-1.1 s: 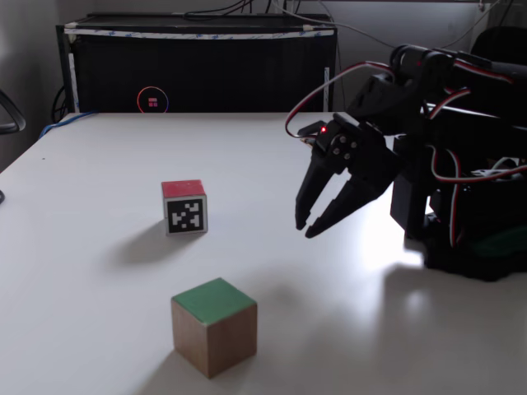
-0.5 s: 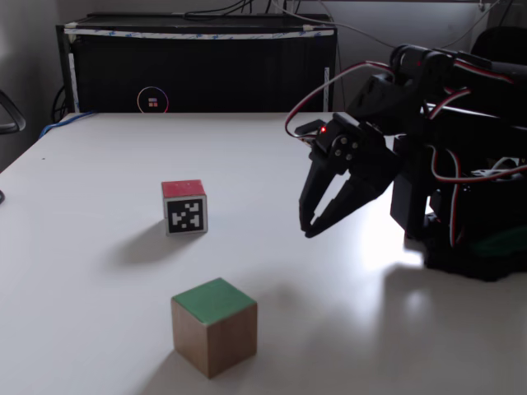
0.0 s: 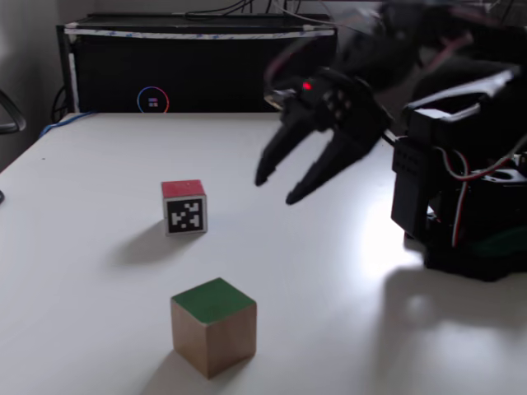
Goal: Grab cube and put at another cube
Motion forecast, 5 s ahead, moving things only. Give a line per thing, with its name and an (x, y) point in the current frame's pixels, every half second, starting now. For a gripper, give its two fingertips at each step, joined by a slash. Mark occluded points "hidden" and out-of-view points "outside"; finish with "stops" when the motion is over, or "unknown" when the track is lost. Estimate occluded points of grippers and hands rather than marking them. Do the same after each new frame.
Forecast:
wooden cube with green top: (214, 327) (214, 327) (214, 327) (214, 327) (214, 327) (218, 324) (192, 171) (196, 136) (198, 134) (194, 155) (187, 163)
gripper: (286, 207)/(263, 193) (269, 211)/(193, 205) (264, 259)/(180, 276) (247, 303)/(156, 333) (245, 330)/(165, 362) (233, 335)/(184, 350) (204, 197)/(158, 185) (209, 155)/(173, 139) (208, 153)/(174, 137) (208, 176)/(173, 163) (203, 183)/(163, 169)

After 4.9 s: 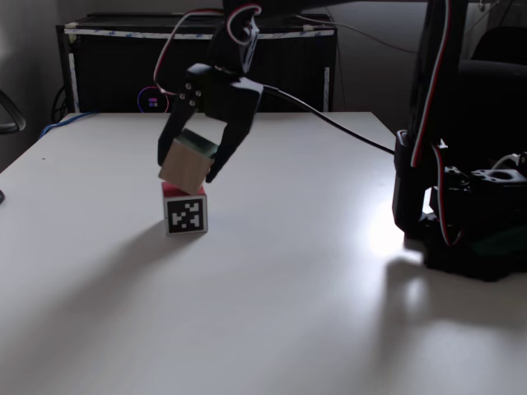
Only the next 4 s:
gripper: (203, 182)/(165, 169) (205, 178)/(144, 158) (247, 150)/(186, 102) (259, 183)/(203, 135) (275, 229)/(263, 218) (313, 246)/(313, 246) (310, 239)/(310, 239) stops

